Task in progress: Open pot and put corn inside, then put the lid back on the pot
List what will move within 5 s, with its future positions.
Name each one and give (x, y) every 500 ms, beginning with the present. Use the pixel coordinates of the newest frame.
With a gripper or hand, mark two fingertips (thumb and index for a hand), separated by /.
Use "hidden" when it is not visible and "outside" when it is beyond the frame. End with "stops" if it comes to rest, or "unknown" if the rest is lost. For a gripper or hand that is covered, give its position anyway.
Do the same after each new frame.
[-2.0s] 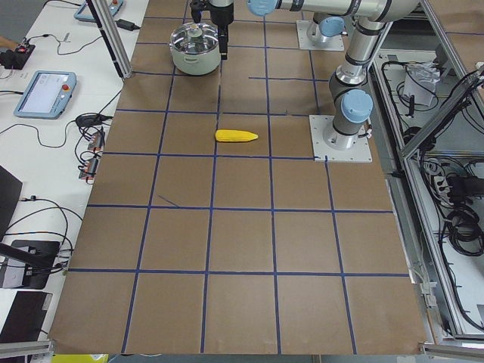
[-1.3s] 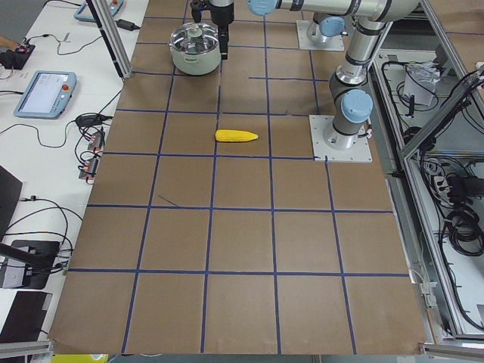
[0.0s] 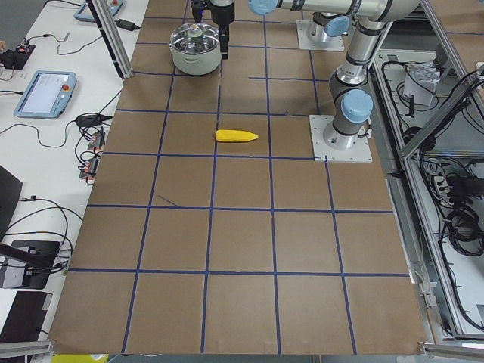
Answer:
yellow corn cob: (236, 136) (236, 136) (236, 136) (236, 136) (236, 136) (236, 136) (236, 136) (236, 136) (236, 136) (235, 135) (229, 124)
robot's left gripper: (225, 59)/(225, 44) (226, 60)/(226, 44) (225, 60)/(225, 44) (227, 65)/(227, 49) (231, 88)/(230, 71) (237, 113)/(235, 95) (239, 125)/(237, 108) (232, 137)/(231, 120) (230, 144)/(229, 128) (230, 144)/(229, 131) (225, 135)/(224, 131)
robot's right gripper: (194, 9)/outside (192, 18)/(193, 7) (197, 26)/(198, 16) (195, 28)/(198, 18) (194, 29)/(197, 19) (194, 31)/(197, 22) (194, 36)/(196, 26) (191, 35)/(193, 25) (192, 36)/(194, 26) stops

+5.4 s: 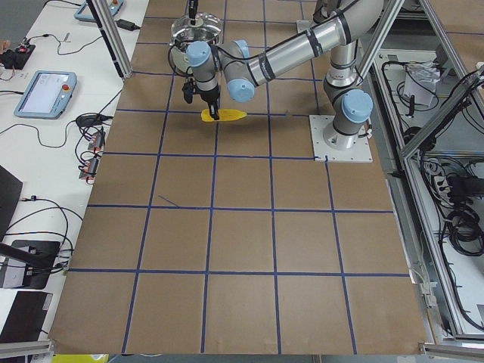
yellow corn cob: (223, 115) (212, 89) (201, 63) (191, 40) (193, 41) (194, 42) (194, 44) stops
robot's left gripper: (217, 119)/(216, 114) (207, 88)/(207, 83) (195, 62)/(195, 57) (185, 43)/(185, 39) (185, 38)/(185, 34) (189, 45)/(189, 41) (188, 50)/(189, 39) (183, 51)/(185, 38) (184, 52)/(185, 39) (211, 62)/(211, 48) (236, 63)/(234, 49)
robot's right gripper: (193, 25)/(195, 19) outside outside outside outside outside outside outside outside outside outside

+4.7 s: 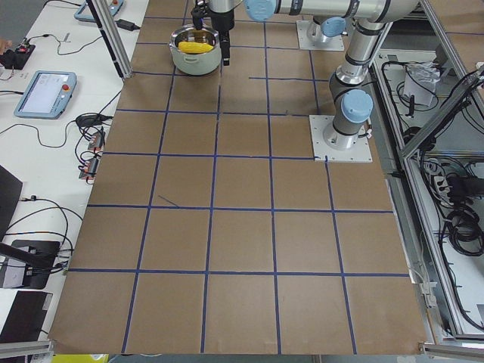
robot's right gripper: outside (200, 5)/outside (193, 19)/(194, 13) (190, 26)/(191, 20) (188, 31)/(189, 25) (187, 34)/(188, 28) (187, 34)/(188, 28) (188, 34)/(189, 28) stops

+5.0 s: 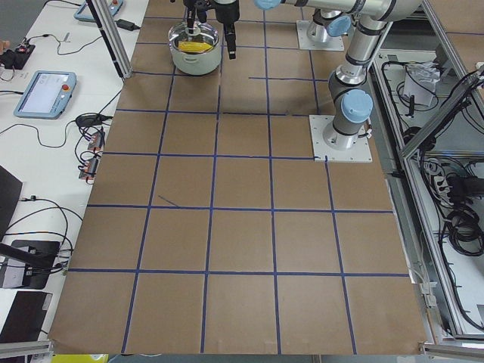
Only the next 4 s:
human hand: (2, 51)/(6, 47) (2, 51)/(6, 47) (2, 51)/(6, 47) (2, 52)/(8, 47) (2, 53)/(11, 46) (4, 54)/(13, 47) (5, 54)/(16, 47) outside outside
robot's right gripper: (191, 35)/(192, 29) (192, 35)/(193, 29) (193, 35)/(194, 29) (191, 33)/(193, 24) (191, 15)/(193, 5) outside outside outside outside

